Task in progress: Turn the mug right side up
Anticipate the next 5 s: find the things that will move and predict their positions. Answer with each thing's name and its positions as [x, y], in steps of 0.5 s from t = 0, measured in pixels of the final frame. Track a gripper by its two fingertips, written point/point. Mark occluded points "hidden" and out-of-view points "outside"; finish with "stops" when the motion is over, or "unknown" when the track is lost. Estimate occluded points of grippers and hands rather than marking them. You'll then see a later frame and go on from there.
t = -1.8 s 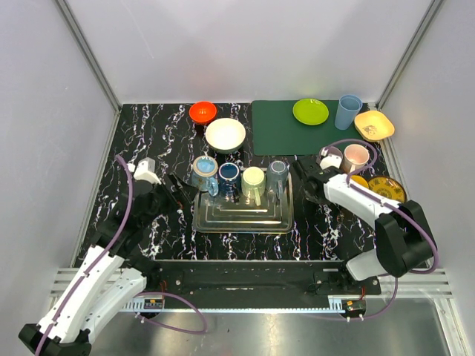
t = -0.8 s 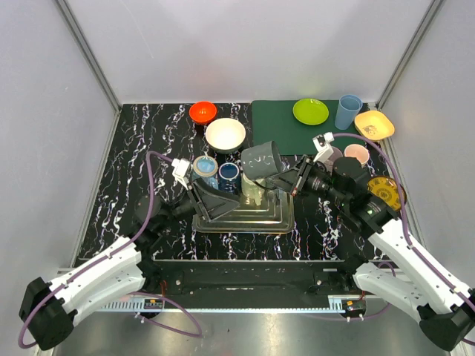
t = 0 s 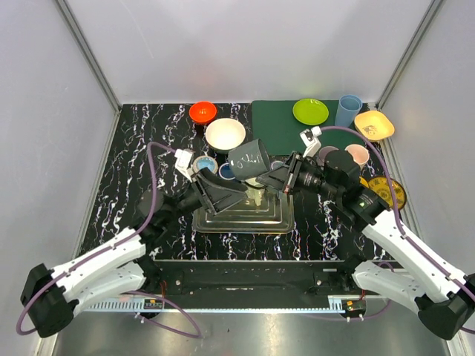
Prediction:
dark grey mug: [249, 159] [245, 157] [242, 156] [242, 153] [244, 151] [224, 164] [200, 188] [196, 208] [209, 213] [211, 210] [212, 208]
robot's left gripper: [247, 187]/[247, 193] [252, 190]/[254, 192] [248, 177]/[247, 178] [247, 175]/[246, 176] [248, 175]/[248, 176] [226, 187]/[226, 188] [194, 207]/[196, 207] [190, 226]/[192, 226] [202, 226]/[204, 226] [199, 221]/[207, 221] [194, 212]/[210, 212]
robot's right gripper: [258, 179]/[260, 179] [254, 181]/[255, 181] [253, 176]/[253, 176] [252, 174]/[253, 174] [254, 174]/[255, 174] [245, 189]/[250, 187] [262, 187]/[271, 185] [270, 192]/[280, 190] [274, 197]/[284, 195] [279, 197]/[290, 195] [302, 194]/[318, 198]

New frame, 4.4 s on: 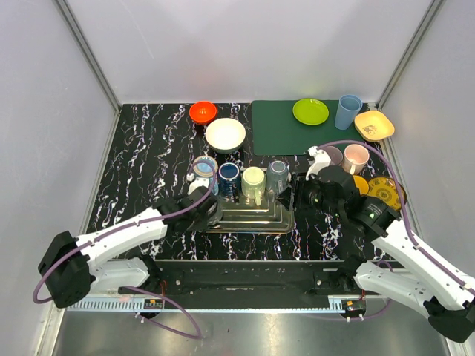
mauve mug: [329, 159] [329, 159] [329, 159] hidden hidden hidden [321, 144] [286, 135] [277, 136] stops
robot's left gripper: [201, 223]/[205, 223] [196, 216]/[209, 217] [194, 200]/[211, 200] [193, 203]/[211, 203] [197, 201]/[214, 201] [199, 201]/[216, 201] [203, 196]/[222, 196] [249, 180]/[254, 183] [277, 164]/[275, 167] [282, 162]/[281, 163] [282, 162]/[281, 163]
robot's right gripper: [277, 197]/[288, 195] [295, 194]/[311, 197] [311, 188]/[325, 195] [315, 174]/[329, 181] [321, 169]/[332, 174] [325, 169]/[326, 170] [324, 157]/[325, 157] [291, 150]/[292, 151] [287, 158]/[287, 158] stops

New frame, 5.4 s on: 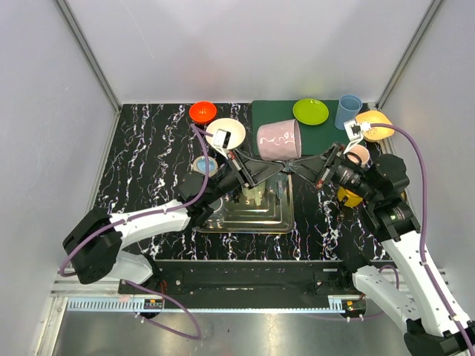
mauve mug: [279, 140] [259, 162] [238, 202] hidden hidden hidden [242, 206] stops
robot's left gripper: [283, 163]/[282, 163] [266, 177]/[266, 177] [223, 219]/[225, 220] [226, 229]/[228, 230] [229, 229]/[232, 230] [229, 224]/[231, 224] [225, 221]/[239, 225] [232, 211]/[250, 216] [225, 212]/[244, 218] [228, 211]/[247, 217] [230, 212]/[248, 219]
robot's right gripper: [287, 164]/[287, 163] [282, 180]/[289, 178] [301, 176]/[319, 178] [304, 179]/[322, 182] [305, 185]/[323, 190] [305, 187]/[323, 192] [310, 189]/[330, 196] [322, 204]/[339, 213] [338, 199]/[355, 210] [344, 193]/[357, 201] [348, 196]/[349, 196]

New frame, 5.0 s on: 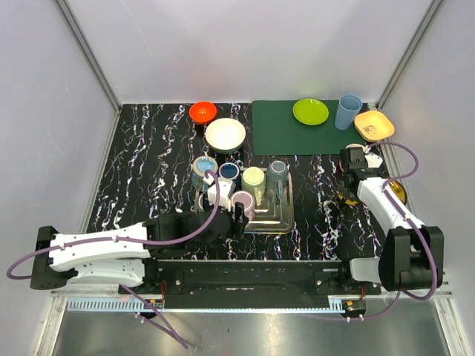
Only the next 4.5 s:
yellow mug: [353, 190] [335, 172] [311, 160] [285, 149] [286, 148] [288, 150] [284, 161] [277, 219] [277, 220] [275, 213]
robot's left gripper: [230, 212]/[248, 219] [228, 205]/[246, 211] [244, 193]/[259, 200] [276, 173]/[282, 179] [291, 168]/[291, 171] [292, 170]/[292, 170] [284, 182]/[285, 183] [268, 234]/[269, 235] [264, 228]/[266, 230] [261, 220]/[267, 223]
robot's right gripper: [348, 196]/[348, 196] [338, 182]/[339, 183] [307, 163]/[308, 163] [298, 167]/[298, 167] [297, 169]/[297, 169] [297, 172]/[298, 172] [300, 180]/[312, 180] [336, 173]/[357, 181] [333, 180]/[354, 189] [328, 183]/[348, 192]

